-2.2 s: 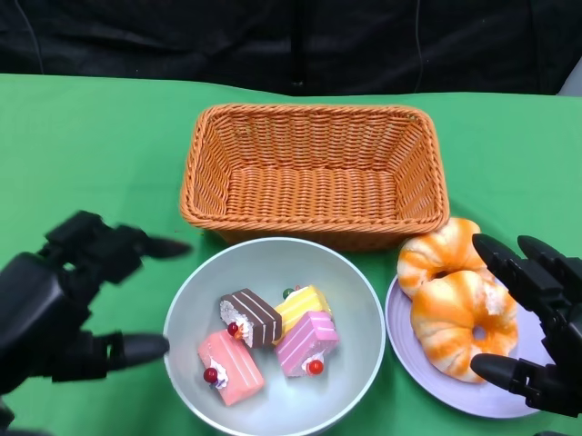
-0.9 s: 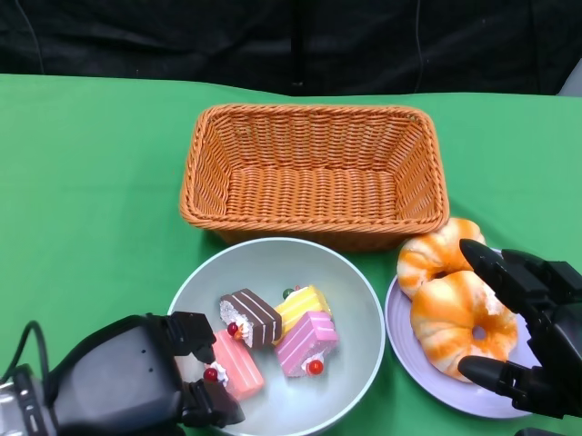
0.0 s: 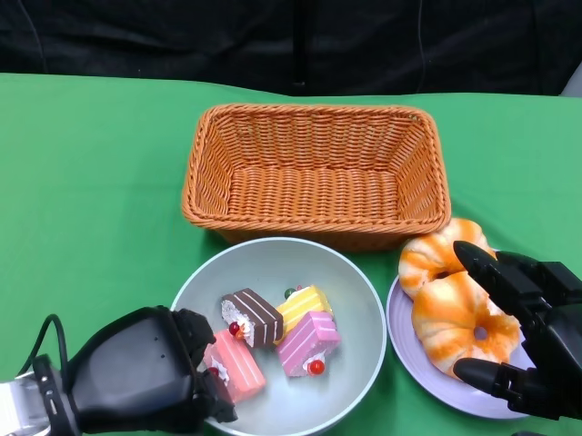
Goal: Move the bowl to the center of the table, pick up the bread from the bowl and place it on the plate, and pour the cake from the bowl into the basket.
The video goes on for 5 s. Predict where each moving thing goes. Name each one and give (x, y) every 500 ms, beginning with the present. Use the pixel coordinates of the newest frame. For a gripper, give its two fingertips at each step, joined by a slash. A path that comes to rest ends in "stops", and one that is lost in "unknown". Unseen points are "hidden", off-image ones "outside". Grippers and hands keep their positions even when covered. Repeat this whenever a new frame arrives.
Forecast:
pale blue bowl: (276, 338) (286, 334) (285, 336) (262, 335) (279, 325) (284, 304) (272, 308) (267, 329) (267, 337) (266, 345) (263, 349)
salmon pink cake slice: (233, 365) (246, 355) (249, 361) (229, 369) (250, 364) (254, 344) (235, 342) (221, 351) (223, 350) stops
brown chocolate cake slice: (253, 318) (266, 311) (274, 314) (254, 318) (274, 307) (276, 286) (260, 289) (253, 307) (259, 313) (265, 318) (268, 320)
yellow cake slice: (302, 312) (317, 307) (326, 312) (309, 313) (333, 300) (337, 277) (318, 284) (305, 312) (308, 325) (311, 337) (312, 345)
purple cake slice: (308, 344) (321, 339) (327, 343) (311, 346) (335, 332) (340, 309) (322, 316) (306, 345) (304, 357) (301, 369) (296, 377)
left gripper: (189, 400)/(218, 413) (193, 398)/(223, 411) (189, 396)/(220, 406) (166, 406)/(192, 413) (179, 407)/(203, 405) (188, 396)/(209, 388) (176, 389)/(200, 386) (170, 380)/(196, 388) (166, 374)/(198, 374) (162, 367)/(200, 361) (158, 358)/(200, 344)
right gripper: (454, 367)/(454, 243) (453, 369)/(453, 244) (450, 371)/(450, 246) (454, 344)/(472, 221) (455, 342)/(477, 220) (455, 344)/(478, 223) (454, 346)/(477, 226) (453, 348)/(474, 227) stops

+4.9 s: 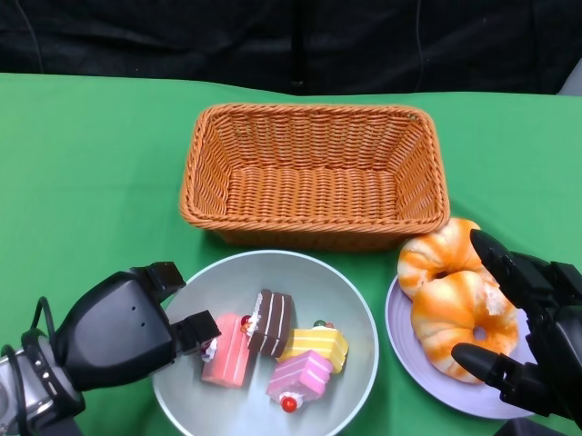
pale blue bowl: (266, 351) (254, 340) (258, 345) (266, 355) (265, 354) (251, 339) (260, 327) (279, 320) (278, 320) (269, 320) (266, 324)
salmon pink cake slice: (226, 350) (217, 334) (218, 352) (222, 380) (221, 388) (215, 368) (223, 345) (237, 323) (239, 323) (236, 324) (241, 334)
brown chocolate cake slice: (269, 322) (263, 311) (256, 320) (248, 334) (242, 338) (239, 328) (249, 317) (266, 306) (266, 303) (262, 303) (256, 309)
yellow cake slice: (314, 347) (304, 339) (299, 337) (296, 335) (292, 331) (288, 322) (295, 317) (306, 315) (306, 314) (302, 311) (297, 311)
purple cake slice: (299, 379) (286, 367) (289, 367) (298, 369) (300, 361) (292, 338) (300, 325) (314, 321) (313, 320) (307, 316) (304, 320)
left gripper: (159, 362)/(202, 350) (154, 344)/(194, 323) (156, 362)/(205, 329) (160, 388)/(220, 343) (159, 389)/(222, 340) (153, 351)/(205, 311) (163, 317)/(204, 275) (180, 293)/(213, 240) (179, 297)/(216, 234) (165, 307)/(194, 245) (166, 326)/(201, 254)
right gripper: (452, 351)/(471, 231) (452, 351)/(471, 231) (451, 352)/(469, 233) (450, 354)/(467, 234) (449, 355)/(465, 236) (449, 356)/(465, 237) stops

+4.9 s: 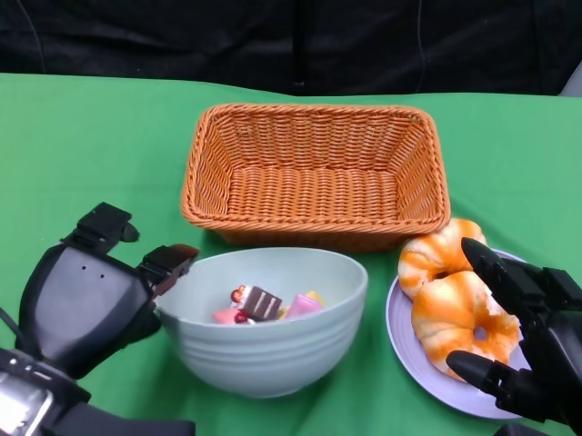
pale blue bowl: (263, 321) (279, 338) (287, 344) (295, 349) (298, 352) (298, 352) (298, 352) (296, 350) (286, 342) (276, 334) (263, 328)
salmon pink cake slice: (236, 326) (257, 368) (263, 377) (269, 387) (272, 391) (272, 391) (272, 391) (270, 389) (262, 379) (254, 370) (243, 366)
brown chocolate cake slice: (257, 304) (250, 327) (252, 338) (254, 348) (255, 352) (255, 352) (255, 352) (253, 351) (245, 342) (237, 333) (223, 327)
yellow cake slice: (298, 310) (292, 315) (289, 317) (285, 320) (284, 321) (284, 321) (284, 321) (282, 319) (271, 310) (261, 301) (250, 293)
purple cake slice: (302, 316) (312, 337) (313, 341) (315, 345) (316, 346) (316, 346) (316, 346) (314, 344) (304, 334) (295, 324) (286, 316)
left gripper: (164, 320)/(197, 253) (176, 349)/(216, 259) (182, 368)/(250, 298) (187, 387)/(284, 338) (189, 401)/(288, 363) (192, 415)/(281, 383) (201, 429)/(287, 406) (195, 410)/(261, 401) (191, 407)/(241, 406) (187, 405)/(221, 411) (177, 409)/(203, 408)

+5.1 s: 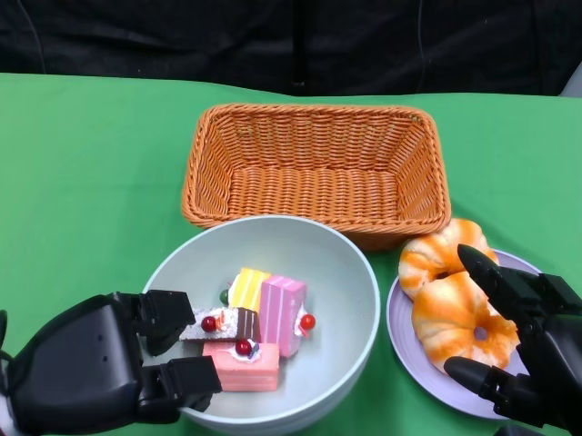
pale blue bowl: (260, 327) (293, 284) (302, 226) (311, 168) (338, 138) (356, 112) (335, 110) (293, 120) (256, 130) (279, 108) (299, 103)
salmon pink cake slice: (241, 366) (286, 334) (293, 272) (301, 209) hidden hidden hidden hidden (247, 204) (243, 201) hidden
brown chocolate cake slice: (220, 326) (256, 292) (270, 238) (284, 185) hidden hidden hidden hidden hidden hidden hidden
yellow cake slice: (248, 292) (288, 256) (286, 211) (284, 166) hidden hidden hidden hidden hidden hidden hidden
purple cake slice: (284, 315) (326, 275) (323, 219) (319, 163) hidden hidden hidden hidden hidden hidden hidden
left gripper: (175, 411)/(200, 407) (220, 394)/(226, 369) (247, 331)/(251, 284) (274, 267)/(276, 200) (309, 228)/(300, 158) (335, 191)/(311, 124) (325, 160)/(285, 110) (290, 130)/(244, 114) (248, 97)/(218, 132) (254, 89)/(232, 124) (269, 97)/(243, 117)
right gripper: (444, 364)/(457, 245) (445, 364)/(459, 246) (442, 365)/(456, 250) (440, 365)/(452, 253) (435, 368)/(444, 264) (432, 369)/(439, 268) (429, 370)/(435, 268) (424, 372)/(428, 271) (421, 375)/(426, 273) stops

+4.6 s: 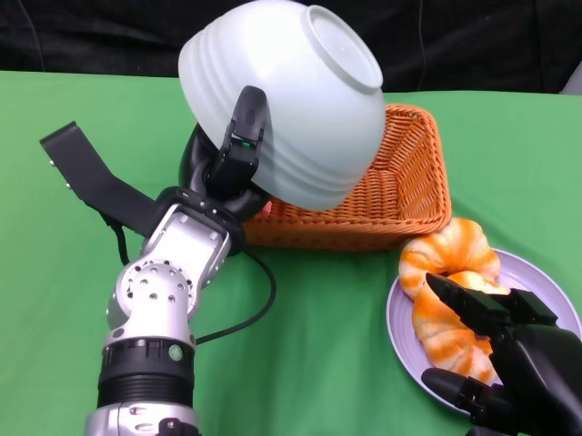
pale blue bowl: (284, 104) (303, 102) (288, 109) (280, 125) (263, 193) (254, 245) (251, 300) (248, 324) (242, 325) (236, 327) (236, 327)
left gripper: (255, 87)/(235, 123) (272, 100)/(246, 116) (276, 135)/(236, 116) (281, 206)/(246, 142) (248, 302)/(247, 248) (221, 362)/(241, 340) (202, 391)/(227, 383) (193, 405)/(233, 387) (190, 414)/(252, 371) (186, 422)/(271, 355) (187, 377)/(251, 333)
right gripper: (421, 375)/(426, 274) (421, 376)/(425, 276) (423, 380)/(426, 278) (425, 382)/(427, 282) (425, 382)/(427, 282) (425, 382)/(427, 282) (425, 381)/(428, 279) (425, 380)/(428, 278) (425, 380)/(428, 277) (425, 380)/(428, 277) (431, 369)/(421, 298)

